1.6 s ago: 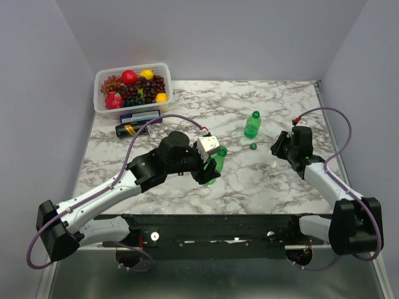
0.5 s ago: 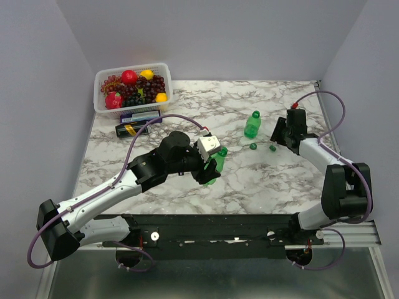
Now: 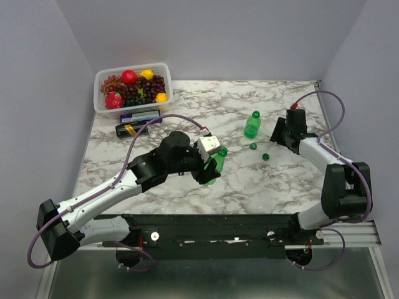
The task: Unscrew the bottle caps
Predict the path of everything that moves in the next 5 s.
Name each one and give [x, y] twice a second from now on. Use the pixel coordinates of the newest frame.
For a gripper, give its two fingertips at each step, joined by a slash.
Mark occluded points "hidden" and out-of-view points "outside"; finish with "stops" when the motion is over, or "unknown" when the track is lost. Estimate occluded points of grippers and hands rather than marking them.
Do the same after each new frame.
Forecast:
green plastic bottle: [216, 166] [216, 167] [217, 168] [217, 170] [229, 164] [259, 151] [279, 138] [276, 131] [276, 130] [277, 128] [278, 128]
robot's left gripper: [214, 161]/[221, 175] [215, 162]/[221, 175] [215, 164]/[222, 177] [216, 165]/[223, 178] [217, 163]/[225, 181] [209, 155]/[221, 175] stops
robot's right gripper: [272, 137]/[283, 141] [266, 137]/[279, 139] [235, 154]/[243, 145] [219, 162]/[227, 154] [226, 156]/[229, 153] [274, 140]/[281, 140] [284, 123]/[290, 124] [278, 121]/[284, 121] [278, 117]/[284, 118] [278, 116]/[284, 116] [277, 113]/[292, 115]

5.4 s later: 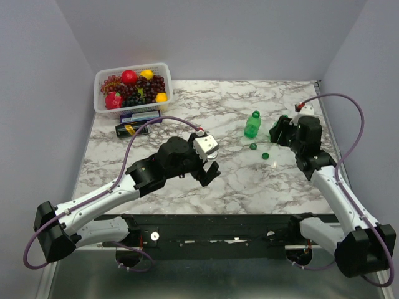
robot's left gripper: [207, 154]/[221, 172] [207, 154]/[221, 172] [207, 154]/[221, 173] [207, 154]/[221, 173] [207, 154]/[221, 172] [207, 153]/[220, 172] [206, 152]/[220, 172] [198, 145]/[214, 161] [181, 134]/[201, 146] [178, 132]/[198, 144] [178, 132]/[198, 144]
robot's right gripper: [271, 130]/[284, 132] [263, 155]/[272, 156] [259, 156]/[266, 157] [255, 154]/[261, 156] [261, 154]/[265, 156] [263, 153]/[269, 155] [264, 155]/[271, 157] [247, 148]/[261, 150] [204, 145]/[221, 140] [205, 152]/[223, 147] [203, 155]/[220, 150]

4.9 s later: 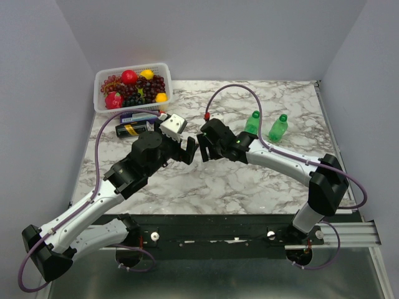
clear plastic bottle: [209, 161] [211, 160] [225, 165] [224, 170] [221, 172] [217, 175] [214, 178] [211, 184] [216, 176] [216, 165] [214, 163]
silver screw cap: [211, 154] hidden hidden [231, 163] [229, 164] [227, 166] [224, 168] [223, 176] [225, 169] [223, 156] [221, 154]
robot's left gripper: [178, 132]/[198, 144] [178, 133]/[199, 145] [204, 146]/[216, 165] [217, 162]/[223, 183] [217, 165]/[224, 186] [220, 168]/[226, 189] [221, 174]/[226, 190] [222, 184]/[222, 200] [223, 183]/[223, 198] [212, 160]/[221, 176] [210, 158]/[221, 173]
robot's right gripper: [204, 155]/[221, 149] [205, 153]/[217, 149] [226, 154]/[237, 152] [227, 165]/[233, 160] [226, 169]/[231, 163] [225, 167]/[229, 162] [224, 169]/[228, 164] [225, 181]/[225, 170] [226, 183]/[227, 167] [236, 161]/[245, 155] [222, 157]/[231, 155]

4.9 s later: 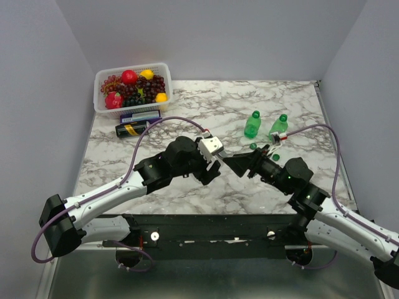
clear plastic bottle: [214, 163] [214, 164] [214, 169] [214, 174] [214, 179] [214, 170] [213, 163] [212, 163] [212, 164] [213, 165] [212, 171]
silver screw cap: [221, 154] hidden hidden hidden [225, 170] [223, 161] [221, 153] [220, 153] [220, 155] hidden hidden
robot's left gripper: [210, 158]/[220, 173] [210, 160]/[221, 175] [209, 159]/[220, 174] [214, 163]/[222, 179] [224, 179]/[223, 194] [221, 170]/[223, 185] [212, 160]/[220, 175] [209, 160]/[218, 174] [208, 160]/[218, 175] [210, 161]/[220, 176] [212, 164]/[221, 179]
robot's right gripper: [224, 157]/[233, 155] [216, 154]/[226, 152] [214, 152]/[220, 151] [218, 157]/[222, 152] [225, 174]/[225, 163] [231, 174]/[235, 158] [226, 163]/[232, 156] [220, 161]/[226, 157] [217, 159]/[223, 157] stops

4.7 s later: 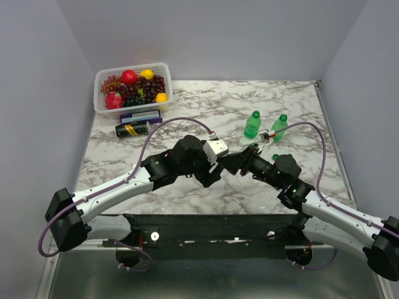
clear plastic bottle: [213, 166] [212, 173] [211, 180] [211, 186] [214, 170] [215, 165] [215, 167] [214, 168] [214, 171] [216, 185] [207, 172]
silver screw cap: hidden hidden [223, 171] [224, 175] [223, 161] [223, 156] [223, 158] [224, 159] [224, 162] [230, 160] hidden
robot's left gripper: [211, 163]/[221, 178] [212, 164]/[221, 179] [218, 172]/[221, 188] [222, 185]/[220, 199] [218, 168]/[222, 183] [212, 160]/[220, 176] [216, 165]/[223, 181] [216, 168]/[223, 184] [218, 170]/[223, 187] [225, 187]/[222, 202] [201, 150]/[212, 163]
robot's right gripper: [217, 159]/[223, 156] [217, 158]/[222, 156] [221, 167]/[223, 160] [226, 182]/[225, 169] [233, 174]/[238, 158] [228, 163]/[236, 157] [227, 160]/[235, 153] [221, 165]/[228, 156] [222, 165]/[226, 159] [226, 170]/[228, 160] [235, 151]/[242, 142]

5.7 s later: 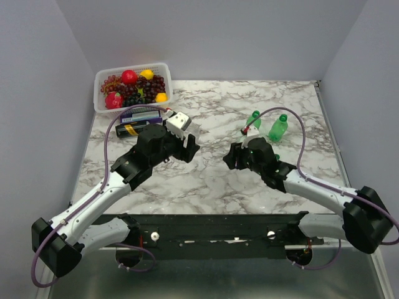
clear plastic bottle: [190, 137] [192, 138] [193, 139] [193, 139] [207, 152] [218, 160] [218, 159] [218, 159] [218, 159] [216, 157] [215, 156]
robot's left gripper: [184, 136]/[199, 146] [186, 137]/[201, 147] [187, 138]/[201, 148] [188, 139]/[202, 149] [197, 145]/[209, 158] [216, 162]/[221, 181] [216, 164]/[221, 182] [216, 164]/[221, 182] [214, 166]/[220, 183] [210, 158]/[220, 179] [184, 138]/[202, 152]
robot's right gripper: [224, 158]/[235, 155] [220, 154]/[231, 153] [216, 151]/[228, 150] [213, 150]/[230, 149] [220, 146]/[238, 141] [226, 157]/[236, 145] [217, 170]/[224, 158] [212, 170]/[220, 159] [211, 169]/[218, 161] [214, 161]/[225, 153] [222, 124]/[239, 120]

